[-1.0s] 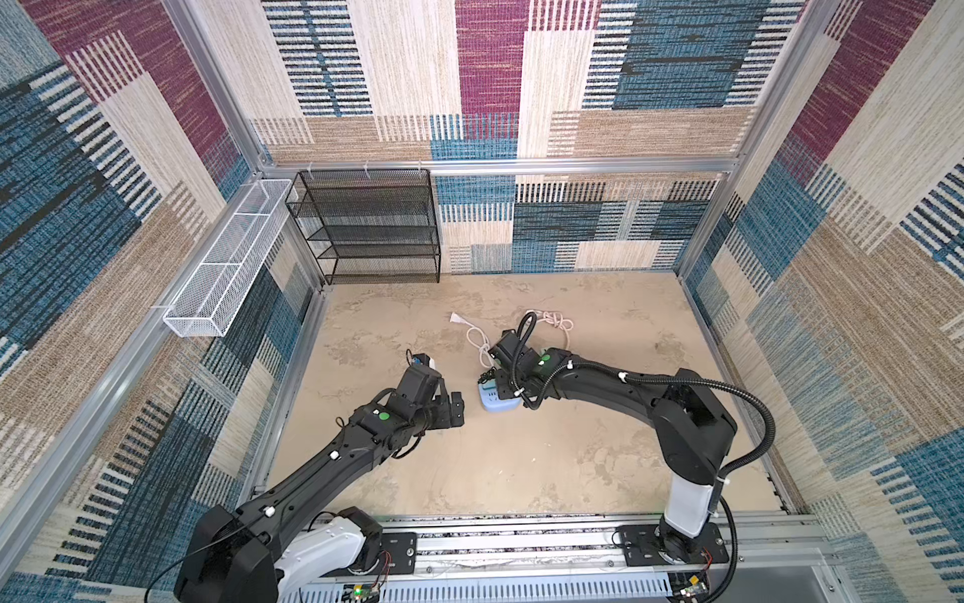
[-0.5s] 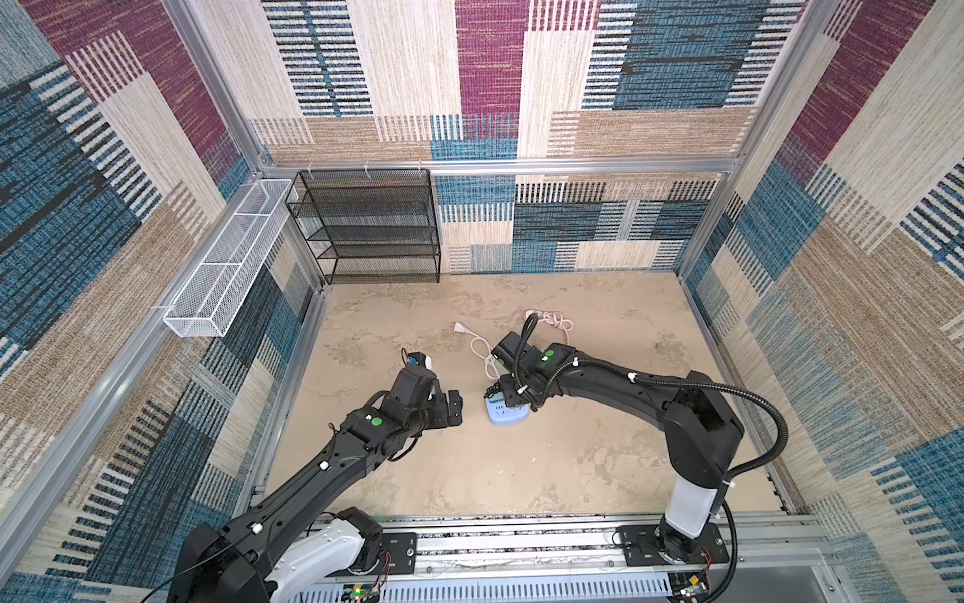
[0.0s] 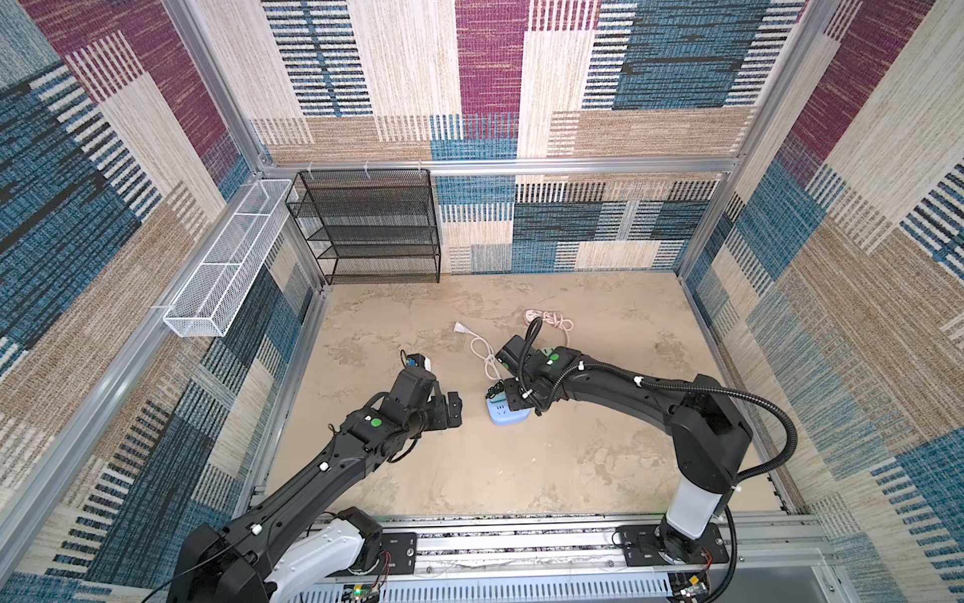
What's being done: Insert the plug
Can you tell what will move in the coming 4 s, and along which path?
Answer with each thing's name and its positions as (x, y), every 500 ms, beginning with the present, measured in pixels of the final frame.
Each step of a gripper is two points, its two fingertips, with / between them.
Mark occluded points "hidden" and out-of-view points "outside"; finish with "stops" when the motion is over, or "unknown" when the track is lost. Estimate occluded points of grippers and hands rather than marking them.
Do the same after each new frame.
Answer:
robot's left gripper: (422, 408)/(460, 403) (422, 408)/(461, 403) (423, 410)/(461, 405) (424, 405)/(463, 400) (401, 374)/(443, 373) (333, 380)/(373, 366) (353, 382)/(390, 374) (352, 367)/(390, 359) (352, 367)/(390, 359)
robot's right gripper: (510, 399)/(528, 396) (511, 392)/(525, 390) (513, 393)/(514, 393) (515, 376)/(519, 376) (558, 341)/(595, 341) (565, 359)/(601, 356) (588, 345)/(630, 342) (627, 361)/(667, 366) (625, 349)/(665, 353)

